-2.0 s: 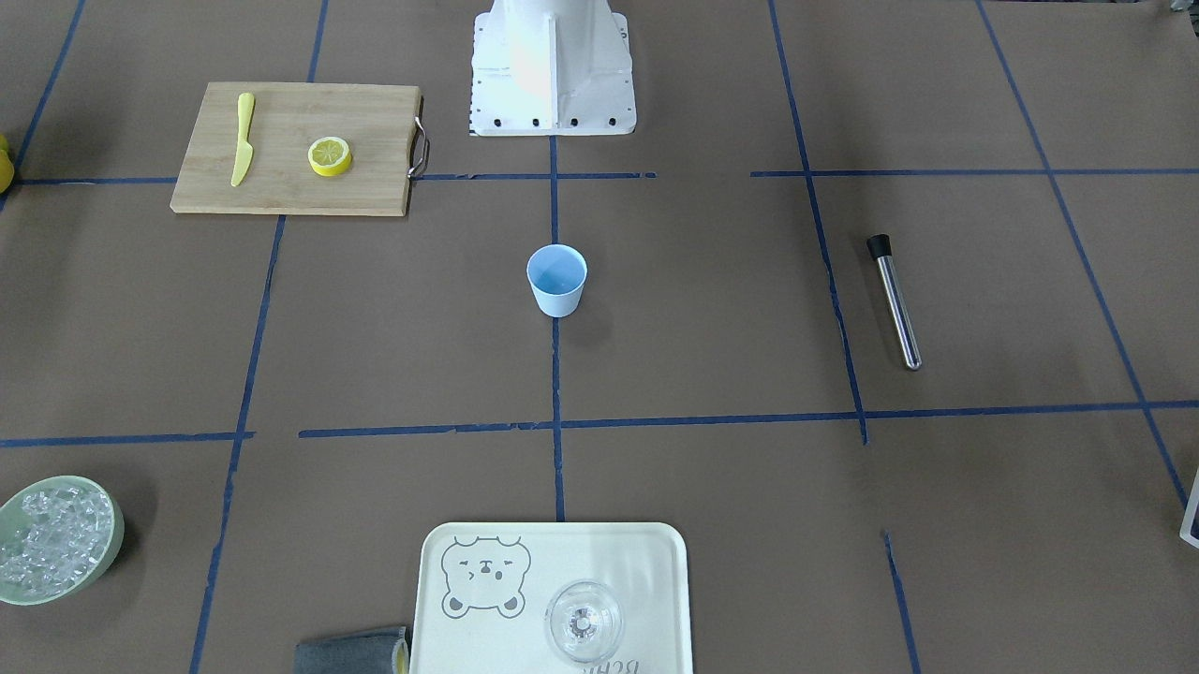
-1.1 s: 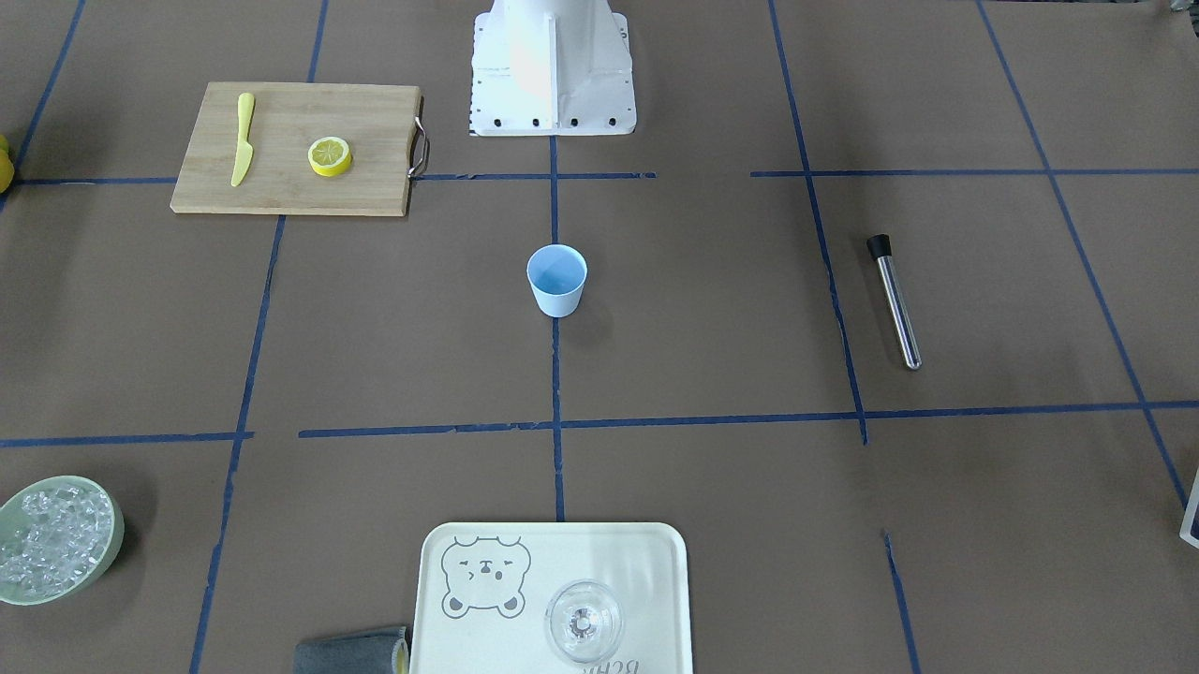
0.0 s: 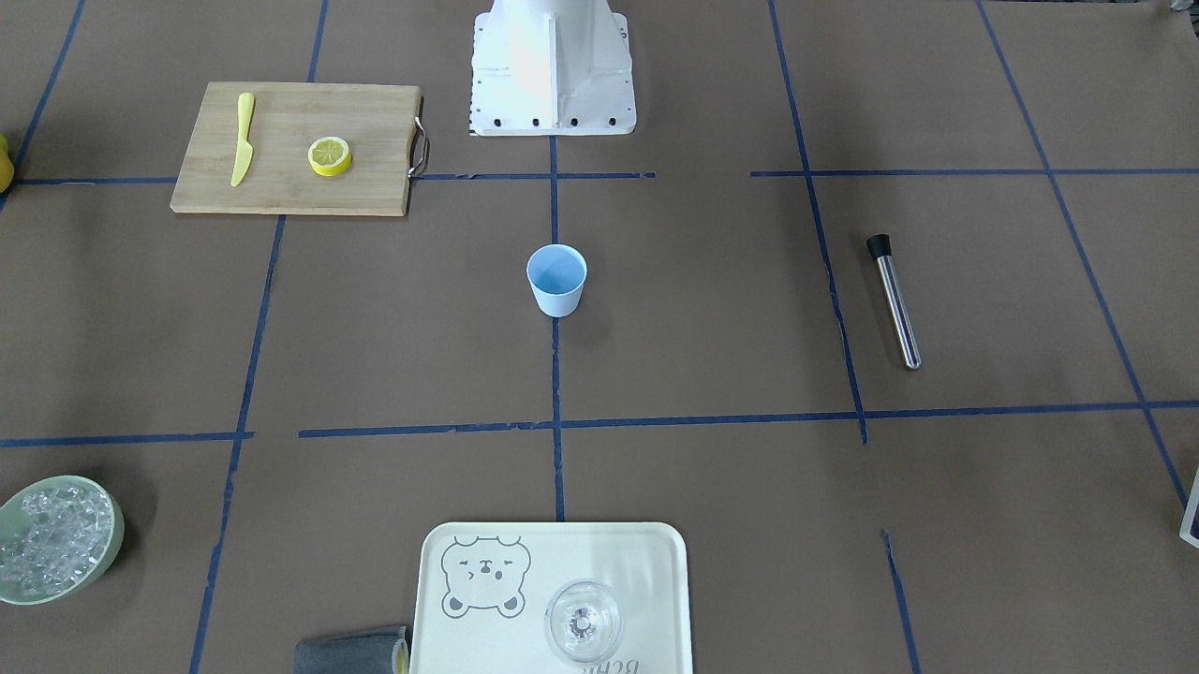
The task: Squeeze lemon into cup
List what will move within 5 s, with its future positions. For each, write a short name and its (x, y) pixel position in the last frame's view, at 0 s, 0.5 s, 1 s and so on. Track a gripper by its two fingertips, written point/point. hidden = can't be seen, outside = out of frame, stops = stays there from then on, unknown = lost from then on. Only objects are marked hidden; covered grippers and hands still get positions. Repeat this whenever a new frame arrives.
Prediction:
robot's right gripper: outside (154, 183)/(75, 196) (297, 159)/(227, 163) (352, 143)/(289, 149) (356, 147)/(295, 151) (360, 150)/(298, 154) (363, 153)/(302, 158) stops

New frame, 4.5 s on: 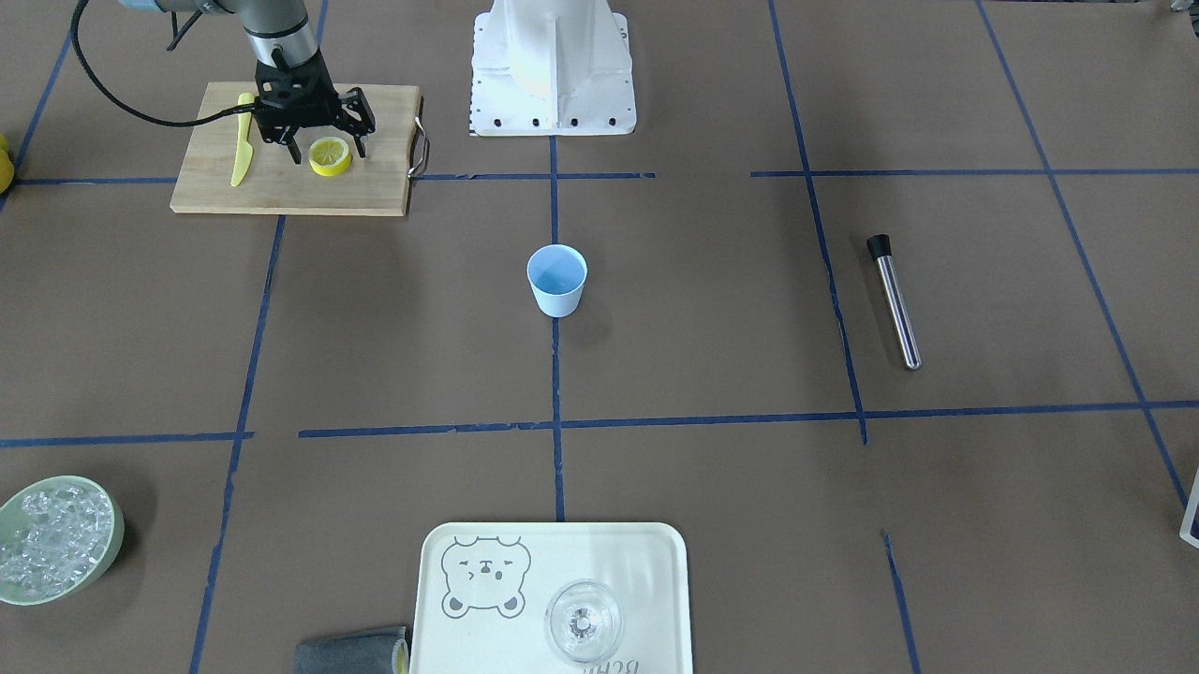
lemon slice: (330, 154) (330, 154) (330, 151) (331, 147) (333, 144) (356, 147) (433, 157) (510, 167) (528, 198) (545, 229) (557, 249)
robot's right gripper: (360, 157)/(300, 162) (355, 158)/(302, 163) (352, 160)/(304, 164) (348, 158)/(308, 162) (350, 141)/(323, 145) (371, 140)/(347, 144) (450, 134)/(423, 136) (523, 162)/(494, 162) (566, 216)/(541, 215) (568, 237)/(544, 236) (566, 244)/(542, 243)

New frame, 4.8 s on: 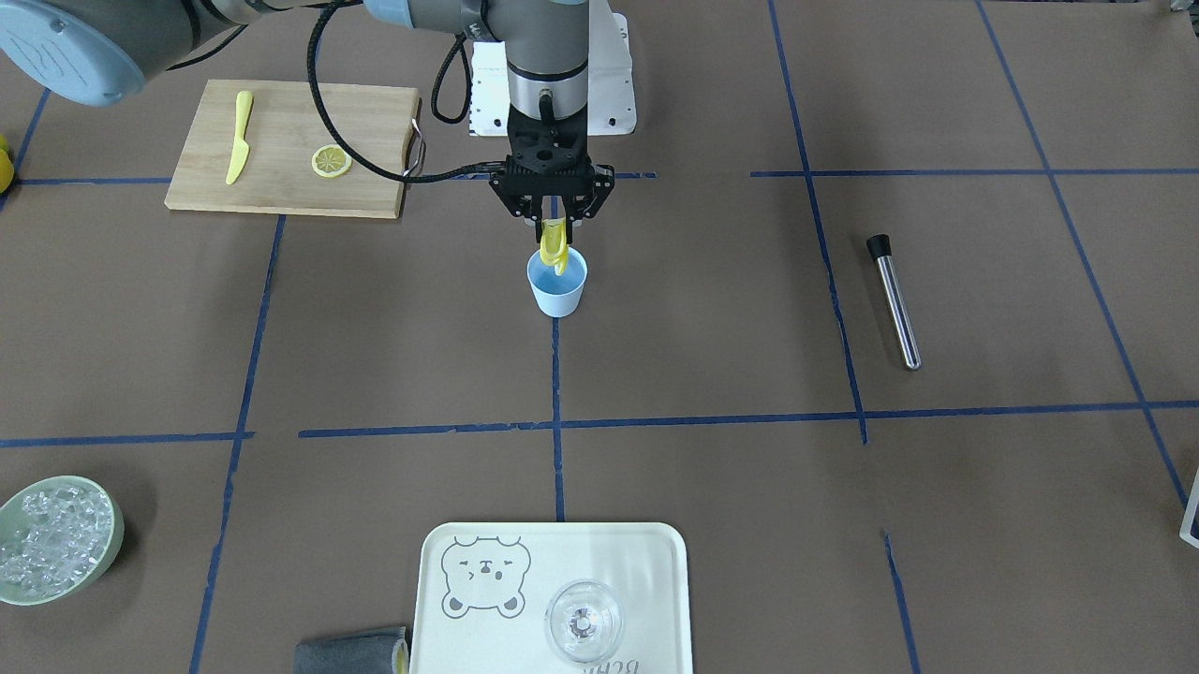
lemon slice: (555, 245) (560, 252) (559, 263) (557, 275) stops
robot's left gripper: outside outside outside outside outside outside outside/(1197, 194) outside/(1184, 216) (1195, 261)/(1117, 244) (1146, 298)/(1064, 266) (1107, 333)/(1024, 301)
robot's right gripper: (566, 242)/(541, 242) (570, 248)/(546, 247) (578, 255)/(550, 254) (599, 247)/(531, 246) (581, 246)/(508, 249) (416, 285)/(335, 301) (158, 290)/(62, 313) outside outside outside outside

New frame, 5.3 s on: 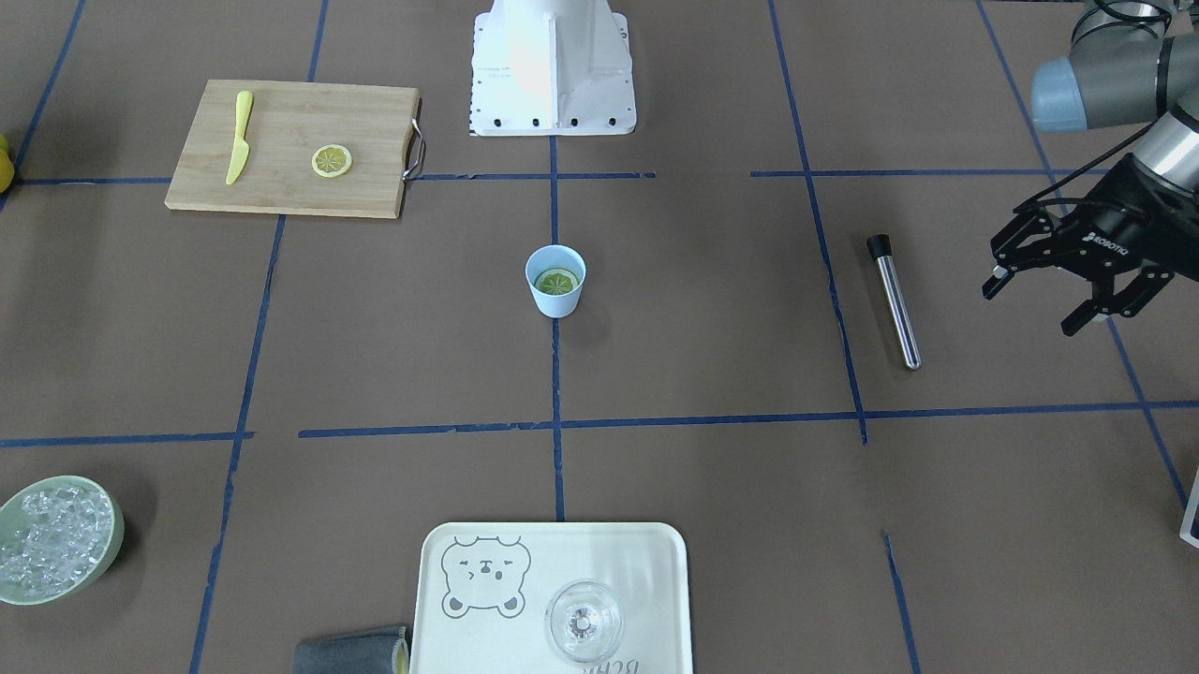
steel muddler with black tip: (896, 301) (896, 301) (896, 301) (896, 301) (896, 301) (894, 301) (873, 294) (826, 281) (743, 244) (660, 207) (619, 206)
robot's left gripper: (1068, 333)/(992, 299) (1011, 329)/(946, 315) (987, 346)/(933, 341) (946, 346)/(895, 342) (935, 353)/(890, 350) (911, 356)/(890, 355) (902, 351)/(883, 349) (842, 337)/(822, 330) (750, 279)/(730, 260) (673, 224)/(653, 198) (608, 219)/(589, 194)

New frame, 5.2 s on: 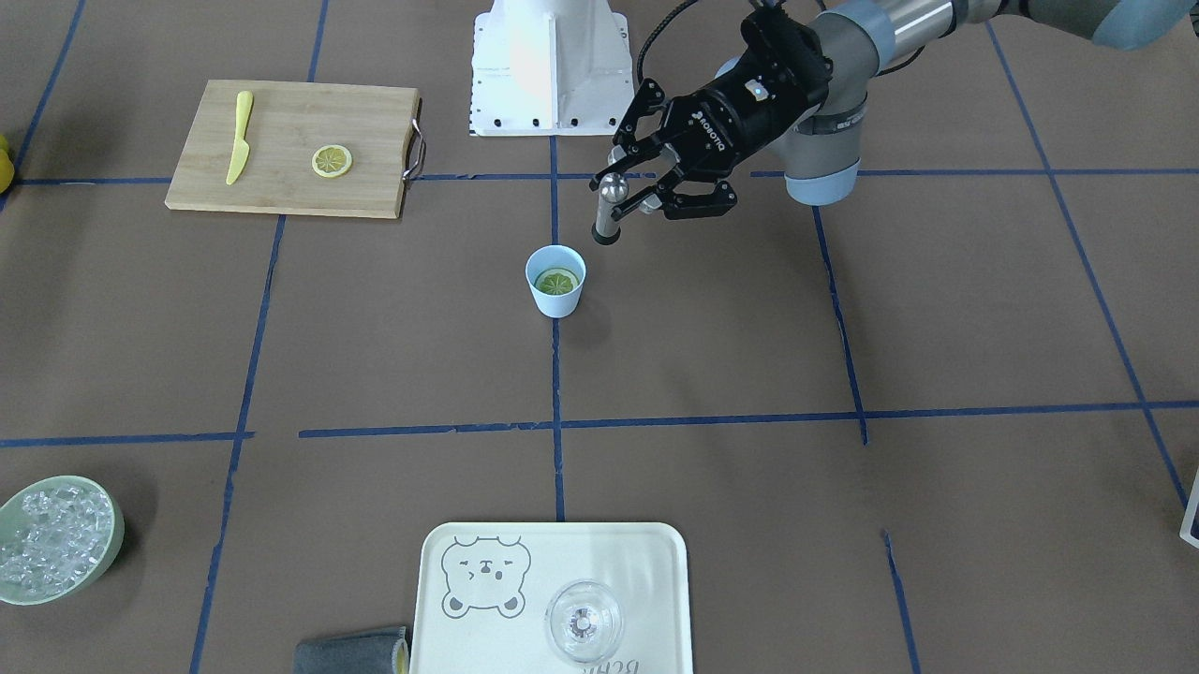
steel muddler with black tip: (609, 210) (579, 231) (551, 251) (548, 258) (546, 265) (541, 253) (533, 225) (607, 254) (714, 284) (816, 302) (905, 296)
robot's left gripper: (588, 227)/(570, 204) (560, 252)/(543, 232) (542, 259)/(525, 240) (546, 285)/(530, 267) (538, 276)/(522, 258) (509, 226)/(491, 206) (501, 224)/(481, 206) (588, 303)/(568, 289) (738, 349)/(717, 340) (879, 347)/(857, 344) (929, 342)/(907, 344)

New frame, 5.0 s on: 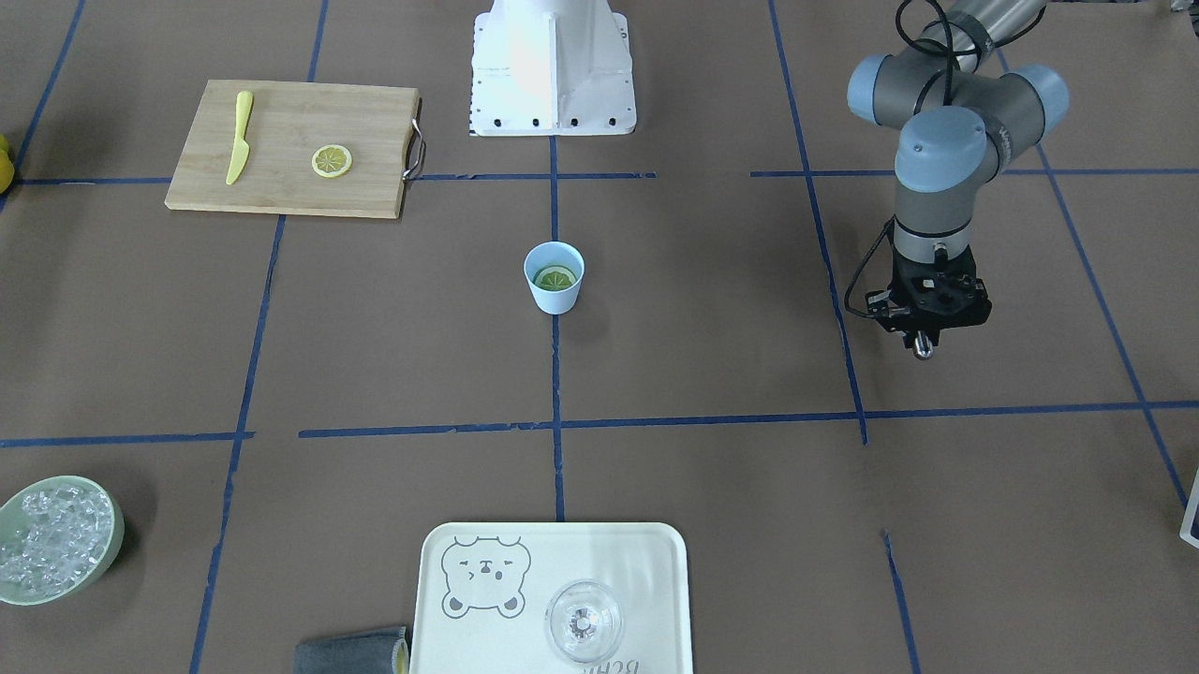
robot's left gripper: (930, 342)/(908, 344) (933, 345)/(912, 348) (948, 341)/(889, 347) (1006, 338)/(928, 333) outside/(1135, 285) outside outside outside outside stops

